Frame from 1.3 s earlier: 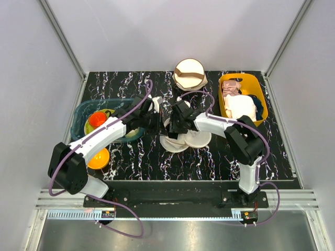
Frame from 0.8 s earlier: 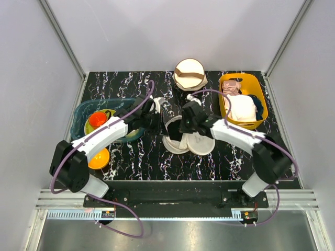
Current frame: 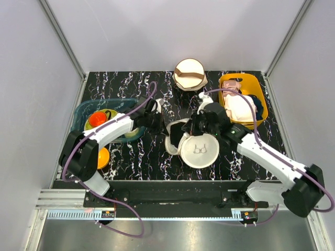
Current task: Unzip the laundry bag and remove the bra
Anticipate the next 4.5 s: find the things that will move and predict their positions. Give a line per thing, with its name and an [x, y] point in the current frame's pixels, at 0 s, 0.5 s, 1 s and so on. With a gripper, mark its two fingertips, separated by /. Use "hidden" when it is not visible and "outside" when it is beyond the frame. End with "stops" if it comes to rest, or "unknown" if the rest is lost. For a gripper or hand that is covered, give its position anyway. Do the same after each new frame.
white mesh laundry bag: [191, 144] [189, 154] [189, 156] [189, 156] [189, 157] [188, 157] [188, 157] [184, 147] [181, 138] [180, 138]
black bra: [178, 133] [178, 138] [186, 118] [222, 85] [246, 86] [239, 89] stops
robot's left gripper: [168, 135]/[168, 135] [171, 130]/[171, 130] [169, 135]/[169, 135] [169, 134]/[169, 134] [168, 135]/[168, 135] [167, 138]/[167, 138] [168, 138]/[168, 138] [171, 126]/[171, 126] [163, 117]/[174, 115] [145, 124]/[157, 125]
robot's right gripper: [183, 128]/[183, 128] [180, 140]/[180, 140] [190, 106]/[190, 106] [240, 67]/[240, 67] [245, 77]/[245, 77] [236, 90]/[236, 90] [236, 77]/[247, 86] [225, 94]/[238, 103] [219, 113]/[234, 120] [223, 120]/[240, 127]

